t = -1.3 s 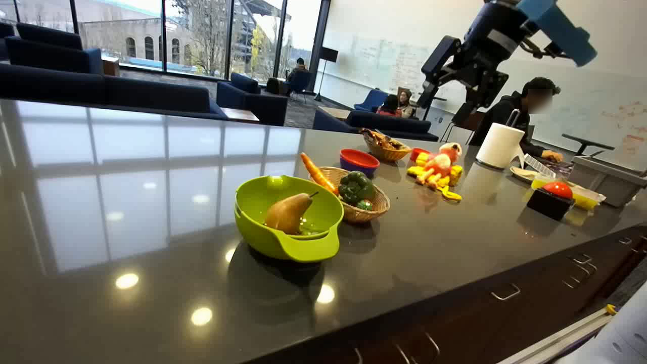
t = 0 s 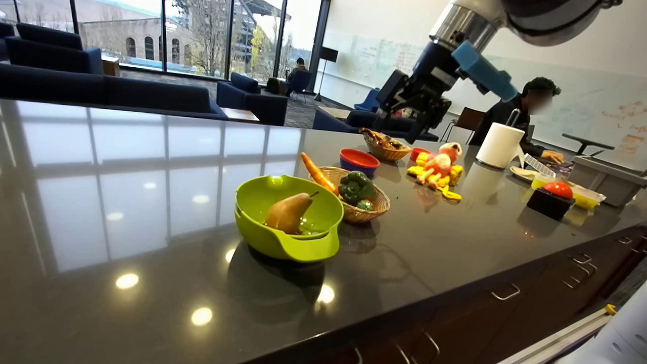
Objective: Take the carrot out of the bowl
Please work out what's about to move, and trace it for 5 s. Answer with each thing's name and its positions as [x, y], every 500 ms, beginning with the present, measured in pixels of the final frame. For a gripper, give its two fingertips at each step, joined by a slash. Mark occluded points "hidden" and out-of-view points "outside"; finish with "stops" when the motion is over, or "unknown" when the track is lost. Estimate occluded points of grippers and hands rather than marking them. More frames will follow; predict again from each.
orange carrot with green leaves: [325, 181] [325, 181] [325, 181] [325, 181] [325, 181] [327, 182] [332, 182] [335, 178] [337, 164] [323, 145] [329, 144]
gripper: [406, 142]/[377, 131] [365, 151]/[339, 147] [344, 151]/[324, 152] [332, 156]/[314, 158] [328, 169]/[311, 171] [321, 179]/[310, 181] [320, 178]/[314, 178] [322, 171]/[316, 172] [324, 154]/[318, 154] [310, 132]/[303, 132] [283, 134]/[275, 134]

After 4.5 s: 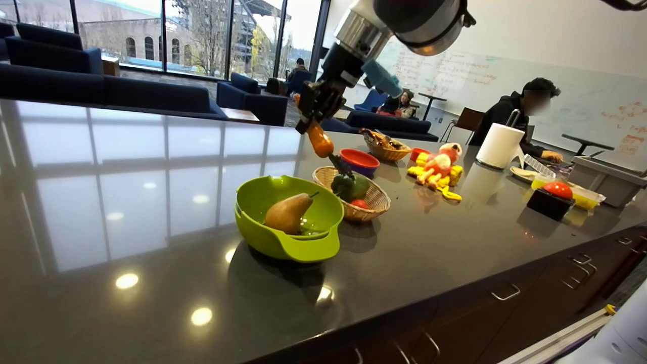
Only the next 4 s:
orange carrot with green leaves: [322, 144] [329, 144] [336, 144] [362, 144] [411, 154] [427, 173] [423, 187] [419, 201] [417, 209]
gripper: [308, 132]/[301, 131] [282, 135]/[274, 134] [287, 139]/[280, 140] [344, 131]/[338, 131] [403, 144]/[398, 144] [410, 168]/[405, 168] [408, 196]/[403, 197] [410, 194]/[399, 197] [426, 168]/[403, 165]

